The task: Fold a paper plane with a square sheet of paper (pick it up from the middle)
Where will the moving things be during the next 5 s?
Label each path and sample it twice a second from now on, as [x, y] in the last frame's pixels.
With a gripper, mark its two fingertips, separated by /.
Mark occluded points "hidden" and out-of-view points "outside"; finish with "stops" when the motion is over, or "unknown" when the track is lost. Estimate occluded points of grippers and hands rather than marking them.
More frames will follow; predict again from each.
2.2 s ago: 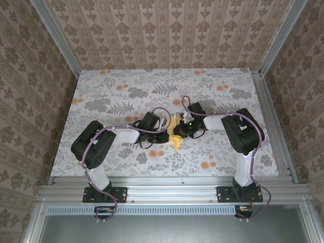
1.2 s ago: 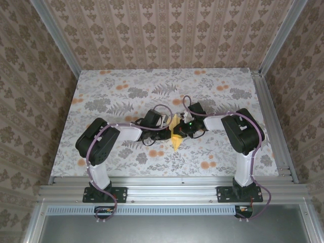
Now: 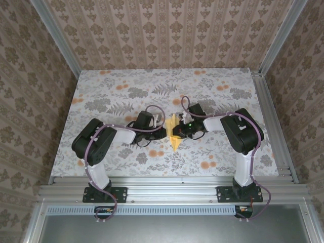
robot's left gripper: [166, 134]/[166, 134] [165, 131]/[165, 131] [167, 130]/[167, 130] [167, 130]/[167, 130] [167, 130]/[167, 130] [167, 130]/[167, 130] [167, 130]/[167, 130] [167, 121]/[168, 121] [168, 126]/[169, 126] [168, 129]/[170, 129] [164, 131]/[168, 130]

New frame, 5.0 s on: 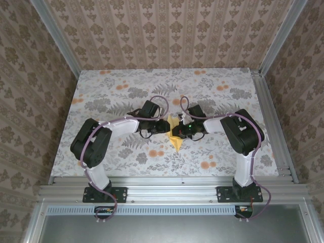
robot's left gripper: [164, 131]/[168, 130] [164, 135]/[169, 134] [167, 133]/[168, 133] [169, 132]/[169, 132] [170, 133]/[170, 133] [172, 131]/[172, 131] [174, 131]/[174, 131] stops
robot's right gripper: [171, 136]/[171, 136] [171, 136]/[172, 136] [172, 136]/[172, 136] [171, 134]/[173, 134] [177, 134]/[179, 135] [181, 138]/[182, 138] [181, 137]/[182, 138] [181, 137]/[181, 138] [180, 135]/[182, 136] [179, 131]/[180, 132] [179, 132]/[180, 132]

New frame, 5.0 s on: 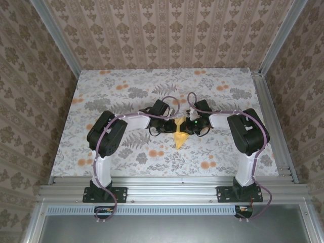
robot's left gripper: [174, 131]/[175, 131] [170, 126]/[175, 126] [178, 136]/[180, 136] [178, 140]/[180, 140] [180, 143]/[182, 144] [180, 148]/[182, 148] [180, 146]/[182, 146] [182, 149]/[184, 150] [179, 151]/[181, 152] [176, 157]/[178, 158] [182, 142]/[184, 143]

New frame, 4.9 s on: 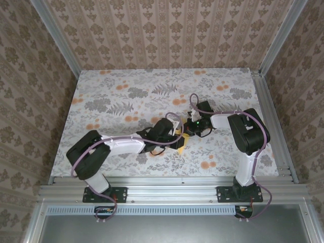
yellow folded paper: [181, 134] [180, 134] [180, 135] [180, 136] [179, 137] [179, 136] [179, 137] [178, 138] [176, 139] [175, 138] [172, 126]
robot's left gripper: [182, 141]/[183, 142] [180, 147]/[181, 147] [178, 150]/[178, 150] [177, 150]/[177, 150] [176, 151]/[176, 151] [175, 151]/[175, 151] [175, 153]/[175, 153] [173, 148]/[175, 149] [162, 142]/[167, 143] [152, 143]/[161, 143] [150, 137]/[160, 133]
robot's right gripper: [180, 133]/[180, 134] [180, 133]/[180, 133] [181, 131]/[182, 132] [177, 134]/[178, 134] [179, 131]/[179, 131] [184, 121]/[184, 121] [188, 120]/[191, 122] [178, 131]/[182, 134] [172, 136]/[176, 139] [170, 139]/[171, 140] [169, 126]/[169, 126]

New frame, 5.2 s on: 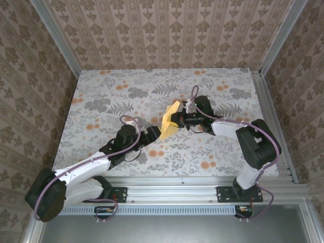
yellow folded paper: [170, 120] [169, 116] [169, 114] [169, 114] [169, 114] [167, 112] [163, 108] [157, 117] [166, 129] [169, 132] [170, 132]
robot's left gripper: [151, 136]/[160, 130] [156, 133]/[162, 128] [158, 128]/[160, 127] [157, 128]/[159, 126] [159, 128]/[163, 124] [162, 125]/[163, 124] [157, 121]/[157, 121] [150, 131]/[150, 131] [165, 140]/[165, 142] [171, 142]/[177, 152] [156, 137]/[166, 142]
robot's right gripper: [167, 121]/[168, 122] [165, 115]/[166, 115] [166, 115]/[167, 116] [166, 115]/[166, 116] [167, 114]/[167, 114] [166, 115]/[166, 115] [177, 113]/[180, 118] [186, 113]/[190, 118] [188, 112]/[192, 117] [188, 115]/[191, 119] [175, 128]/[177, 130]

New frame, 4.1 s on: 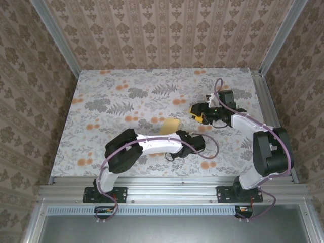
yellow folded paper: [169, 132] [169, 132] [170, 132] [171, 133] [172, 132] [174, 131] [175, 131] [176, 131] [177, 132] stops
robot's left gripper: [168, 142]/[169, 144] [172, 140]/[179, 151] [148, 136]/[159, 139] [144, 136]/[154, 136] [151, 138]/[161, 136] [160, 140]/[168, 138] [165, 136]/[168, 135] [167, 133]/[168, 133] [171, 133]/[171, 132] [174, 132]/[175, 132] [179, 131]/[180, 131]
robot's right gripper: [188, 112]/[192, 117] [186, 117]/[190, 121] [170, 132]/[173, 134] [172, 139]/[174, 140] [177, 141]/[177, 141] stops

